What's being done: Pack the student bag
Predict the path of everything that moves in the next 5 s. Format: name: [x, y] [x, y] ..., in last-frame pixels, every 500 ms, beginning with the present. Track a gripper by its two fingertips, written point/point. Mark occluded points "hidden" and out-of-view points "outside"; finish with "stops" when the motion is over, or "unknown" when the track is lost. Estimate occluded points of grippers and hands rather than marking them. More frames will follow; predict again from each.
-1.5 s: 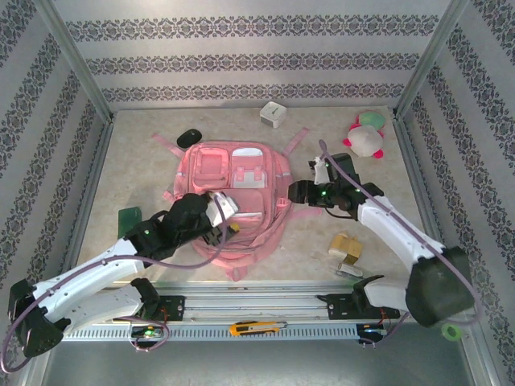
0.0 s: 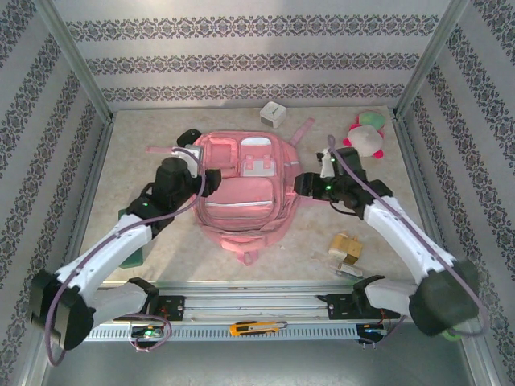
pink backpack: [246, 191] [245, 189] [244, 187] [243, 186] [242, 188] [235, 200] [231, 207] [230, 207] [233, 203] [235, 199] [239, 198]
robot's left gripper: [197, 167]/[217, 171] [244, 202]/[249, 223] [251, 200]/[254, 221] [255, 187]/[260, 211] [258, 204]/[258, 204] [237, 200]/[237, 200] [231, 205]/[231, 206] [231, 206]/[231, 206] [237, 199]/[237, 199] [250, 197]/[250, 198] [252, 196]/[252, 196]
robot's right gripper: [296, 185]/[309, 187] [298, 199]/[310, 200] [295, 199]/[307, 201] [294, 198]/[306, 201] [295, 198]/[306, 200] [286, 204]/[297, 198] [270, 216]/[273, 205] [265, 213]/[266, 213] [262, 215]/[262, 215] [254, 220]/[254, 220] [260, 211]/[268, 214]

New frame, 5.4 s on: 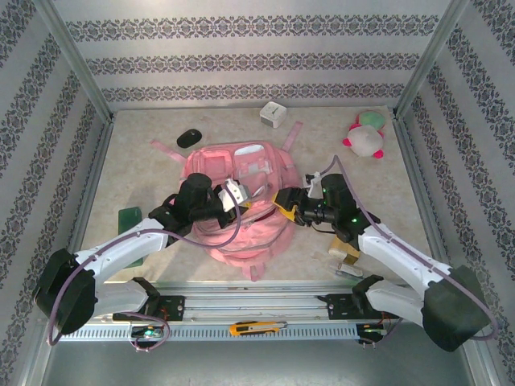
pink backpack: [241, 203] [240, 205] [238, 204] [238, 204] [237, 203] [237, 203] [240, 204] [252, 207] [254, 207] [257, 206] [260, 205]
robot's left gripper: [250, 203]/[250, 203] [244, 197]/[248, 206] [230, 221]/[240, 225] [229, 233]/[242, 237] [234, 233]/[244, 236] [239, 233]/[243, 234] [236, 233]/[236, 233] [210, 233]/[210, 233] [218, 231]/[218, 231] [228, 234]/[228, 234] [231, 233]/[231, 233]
robot's right gripper: [272, 200]/[279, 209] [266, 203]/[266, 203] [262, 204]/[262, 204] [261, 201]/[261, 201] [259, 201]/[259, 201] [258, 200]/[258, 200] [261, 198]/[261, 198] [284, 196]/[284, 196] [302, 200]/[312, 209] [259, 234]/[268, 215] [247, 225]/[247, 221]

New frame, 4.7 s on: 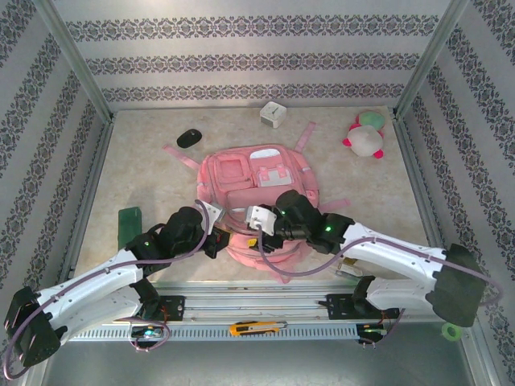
pink backpack: [258, 206] [262, 205] [265, 205] [265, 200] [262, 194] stops
dark green pencil case: [130, 237] [130, 237] [130, 237] [130, 237] [130, 237] [130, 237] [130, 237] [131, 237] [137, 231] [155, 216] [175, 215]
robot's left gripper: [231, 235]/[231, 235] [223, 225]/[223, 225] [213, 204]/[213, 204] [197, 183]/[209, 184] [165, 191]/[183, 187] [118, 218]/[145, 203] [114, 228]/[141, 216] [117, 226]/[142, 218] [123, 218]/[142, 213] [139, 204]/[151, 189] [160, 209]/[163, 191]
robot's right gripper: [249, 239]/[253, 218] [251, 221]/[251, 221] [259, 220]/[259, 220] [253, 206]/[253, 205] [239, 205]/[242, 191] [211, 212]/[221, 195] [216, 219]/[226, 202] [222, 222]/[232, 205] [230, 215]/[241, 199] [215, 217]/[231, 208] [199, 221]/[214, 215]

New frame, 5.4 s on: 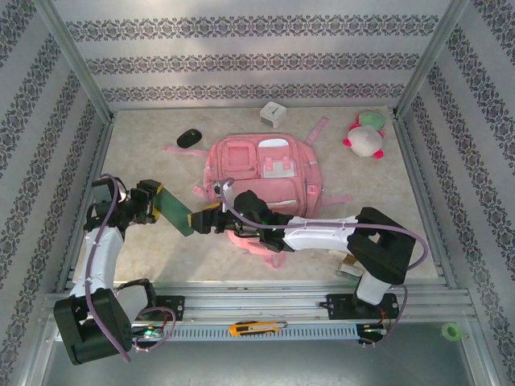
dark green pencil case: [172, 211] [174, 212] [175, 212] [179, 211] [206, 210] [289, 171] [313, 169] [322, 176] [321, 188] [308, 205] [278, 203]
robot's left gripper: [161, 206]/[163, 188] [162, 205]/[164, 187] [164, 208]/[166, 190] [164, 206]/[166, 189] [159, 204]/[165, 178] [180, 186]/[205, 179] [245, 196]/[253, 224] [256, 200]/[258, 217] [262, 175]/[262, 175] [262, 168]/[262, 168] [263, 165]/[263, 165]
robot's right gripper: [189, 217]/[203, 212] [178, 227]/[193, 218] [181, 226]/[198, 217] [184, 219]/[192, 216] [216, 217]/[222, 215] [298, 177]/[302, 179] [332, 180]/[333, 184] [331, 185]/[332, 189] [354, 186]/[356, 190] [319, 212]/[321, 216] [290, 210]/[292, 215]

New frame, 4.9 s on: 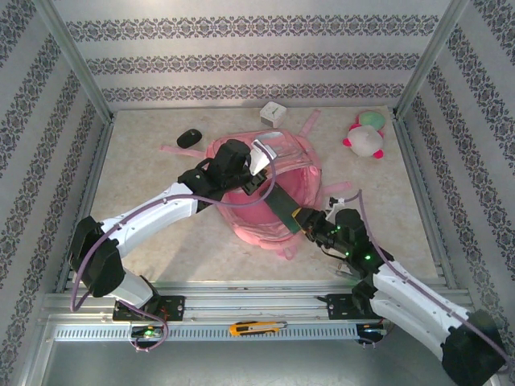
dark green pencil case: [282, 207] [262, 187] hidden hidden [245, 192] [239, 184] [236, 178] stops
robot's right gripper: [294, 213]/[296, 218] [270, 194]/[272, 198] [246, 178]/[248, 183] [244, 181]/[247, 192] [254, 199]/[260, 211] [252, 199]/[254, 204] [242, 186]/[247, 196] [250, 204]/[254, 209] [259, 195]/[263, 200] [252, 185]/[254, 187] [257, 188]/[262, 194]

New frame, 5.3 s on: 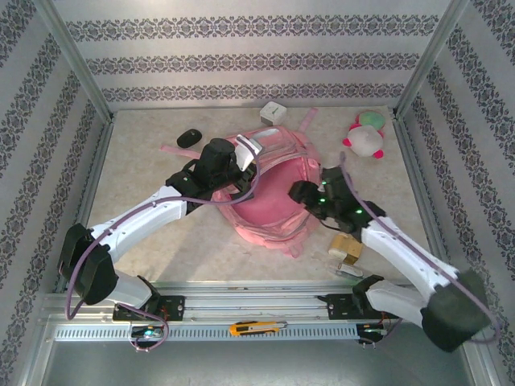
pink backpack: [266, 187] [266, 187] [266, 187] [266, 187] [266, 187] [266, 187] [266, 187] [266, 187] [264, 183] [258, 179] [257, 179]
yellow pencil sharpener: [345, 249] [345, 249] [345, 249] [345, 249] [345, 249] [344, 245] [330, 225] [298, 214] [283, 201] [276, 183] [265, 191]
robot's right gripper: [291, 191]/[303, 201] [336, 229]/[360, 242] [336, 240]/[363, 256] [332, 242]/[360, 256] [330, 242]/[358, 254] [332, 240]/[355, 251] [322, 213]/[344, 225] [283, 204]/[303, 216] [272, 192]/[287, 207] [270, 171]/[285, 189] [274, 184]/[285, 199]

